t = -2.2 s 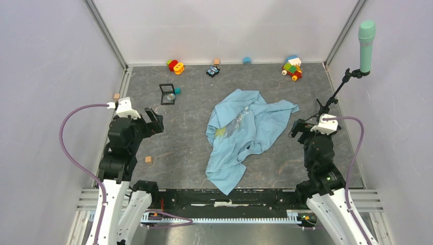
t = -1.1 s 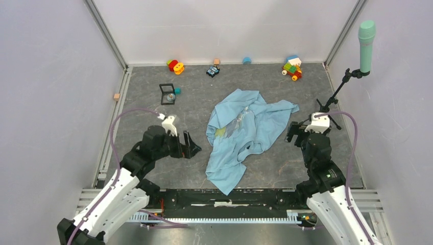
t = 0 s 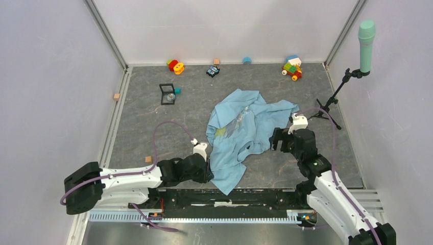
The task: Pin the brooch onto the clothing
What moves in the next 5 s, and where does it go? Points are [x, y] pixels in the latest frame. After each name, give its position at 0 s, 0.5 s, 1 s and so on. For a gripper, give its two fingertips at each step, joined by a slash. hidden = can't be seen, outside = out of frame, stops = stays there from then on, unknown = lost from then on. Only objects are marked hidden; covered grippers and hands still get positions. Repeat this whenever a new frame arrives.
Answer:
light blue T-shirt: [244, 132] [244, 132] [244, 132] [242, 128] [231, 102] [221, 77] [226, 105] [227, 106] [222, 53] [232, 96] [232, 121]
robot's left gripper: [210, 175]/[213, 175] [211, 172]/[211, 172] [211, 173]/[211, 173] [209, 169]/[209, 169] [184, 121]/[184, 121] [148, 54]/[148, 54] [137, 50]/[137, 50] [174, 57]/[174, 57] [159, 13]/[159, 13] [177, 134]/[190, 135] [180, 150]/[193, 149]
robot's right gripper: [270, 139]/[288, 138] [262, 147]/[277, 146] [260, 145]/[272, 145] [268, 144]/[268, 144] [273, 98]/[273, 98] [305, 24]/[305, 24] [334, 32]/[334, 32] [276, 42]/[276, 42] outside [286, 127]/[297, 129] [277, 138]/[294, 139]

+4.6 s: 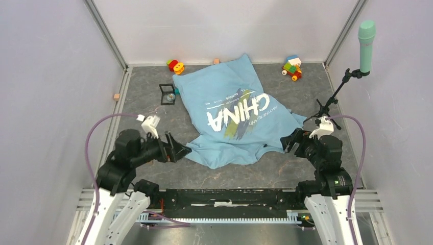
light blue T-shirt: [233, 118] [232, 122] [232, 122] [232, 123] [231, 128] [230, 131] stops
robot's left gripper: [178, 147]/[191, 148] [181, 152]/[194, 150] [190, 149]/[203, 146] [198, 154]/[210, 151] [180, 163]/[194, 155] [179, 152]/[194, 146] [191, 151]/[205, 148] [178, 159]/[192, 153] [173, 160]/[188, 151] [186, 142]/[198, 140] [187, 146]/[194, 145]
robot's right gripper: [281, 138]/[298, 141] [274, 142]/[290, 143] [263, 155]/[270, 153] [244, 167]/[250, 165] [235, 186]/[240, 184] [231, 149]/[247, 144] [256, 143]/[274, 141] [257, 145]/[275, 144] [263, 131]/[282, 130] [262, 135]/[280, 132] [263, 140]/[281, 137]

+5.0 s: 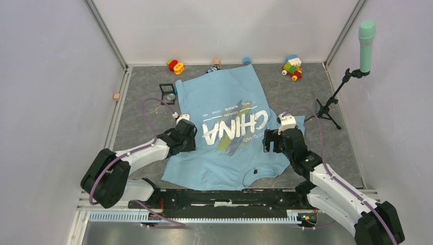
robot's left gripper: [187, 146]/[194, 145] [186, 146]/[186, 146] [177, 146]/[194, 141] [181, 117]/[199, 116] [178, 123]/[196, 123] [178, 123]/[196, 124] [179, 122]/[197, 124] [178, 122]/[196, 123] [170, 115]/[188, 113] [161, 99]/[178, 95] [165, 98]/[179, 97]
robot's right gripper: [264, 140]/[282, 137] [267, 140]/[286, 138] [282, 139]/[301, 141] [300, 134]/[311, 138] [299, 134]/[306, 136] [302, 131]/[304, 132] [316, 138]/[316, 138] [313, 139]/[324, 145] [292, 122]/[310, 125] [282, 126]/[298, 125] [281, 123]/[295, 122]

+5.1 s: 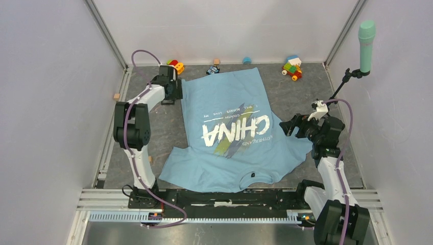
small round brooch: hidden [170, 97] [170, 97] [170, 97] hidden [191, 114] [215, 144] [222, 157] [222, 161] stops
robot's left gripper: [166, 98]/[179, 97] [166, 95]/[177, 94] [165, 96]/[175, 96] [167, 97]/[174, 96] [167, 93]/[175, 93] [185, 107]/[192, 106] [221, 142]/[223, 143] [229, 155]/[229, 157] [229, 159]/[228, 161] stops
robot's right gripper: [281, 123]/[295, 122] [280, 123]/[294, 122] [280, 123]/[294, 122] [280, 123]/[294, 122] [280, 123]/[294, 122] [260, 132]/[270, 125] [238, 158]/[240, 139] [232, 163]/[231, 150] [229, 164]/[228, 155] [229, 164]/[227, 155] [229, 161]/[227, 150]

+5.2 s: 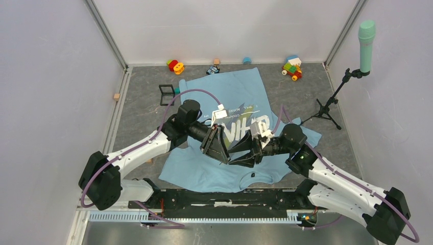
small round brooch: [222, 163] [222, 163] [223, 161] [226, 155] [227, 160] [227, 161] [228, 159] stops
robot's left gripper: [230, 160]/[228, 162] [229, 160]/[228, 162] [229, 155]/[226, 164] [221, 153]/[224, 163] [221, 158]/[224, 164] [224, 164]/[224, 165] stops
robot's right gripper: [229, 163]/[227, 152] [228, 162]/[226, 156] [227, 156]/[227, 156] [229, 154]/[229, 154] [229, 159]/[229, 159] [229, 160]/[229, 160] [230, 165]/[230, 151] [230, 162]/[229, 155] [229, 159]/[229, 158] stops

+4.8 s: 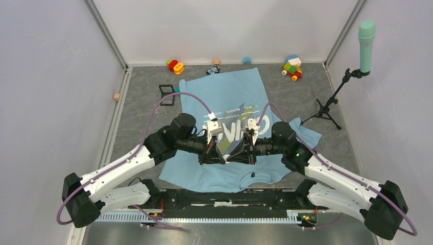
small round brooch: [226, 158] [228, 156] [221, 150] [209, 154] [205, 152] [204, 153] [204, 154] [204, 158] [204, 163] [205, 166] [205, 169]
robot's left gripper: [226, 162]/[226, 162] [226, 161]/[226, 161] [221, 152]/[221, 152] [208, 158]/[208, 158] [204, 155]/[204, 155] [203, 156]/[203, 156] [203, 158]/[203, 158] [202, 160]/[202, 160] [202, 166]/[202, 166] [204, 172]/[204, 172] [204, 173]/[204, 173]
robot's right gripper: [227, 158]/[227, 157] [227, 159]/[227, 153] [234, 160]/[238, 141] [231, 165]/[236, 158] [215, 172]/[219, 166] [216, 172]/[218, 168] stops

